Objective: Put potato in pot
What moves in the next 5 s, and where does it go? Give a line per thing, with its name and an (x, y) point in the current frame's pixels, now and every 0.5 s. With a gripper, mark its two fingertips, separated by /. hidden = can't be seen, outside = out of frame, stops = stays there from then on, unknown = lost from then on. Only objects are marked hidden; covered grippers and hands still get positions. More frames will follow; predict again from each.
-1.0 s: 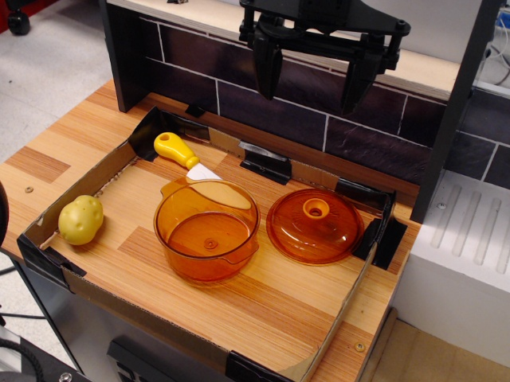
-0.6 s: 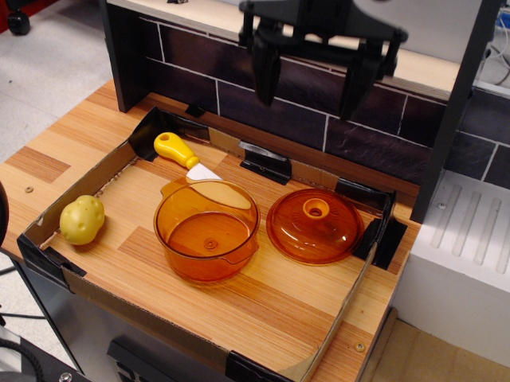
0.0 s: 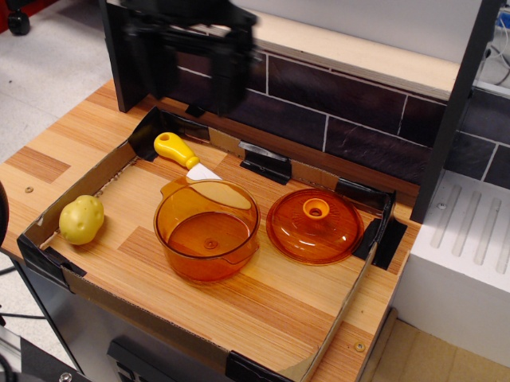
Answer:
yellow potato: (81, 220) (81, 220) (81, 220) (81, 220) (82, 220) (88, 224) (86, 224) (118, 170) (195, 186) (224, 225) (218, 223)
black robot gripper: (159, 97)/(226, 114) (81, 124)/(131, 142) (35, 176)/(79, 198) (46, 199)/(91, 222) (57, 213)/(100, 236) (64, 219)/(108, 242) (67, 225)/(108, 248) (100, 177)/(145, 197) (175, 199)/(222, 216) (176, 204)/(233, 228) (170, 192)/(230, 214)

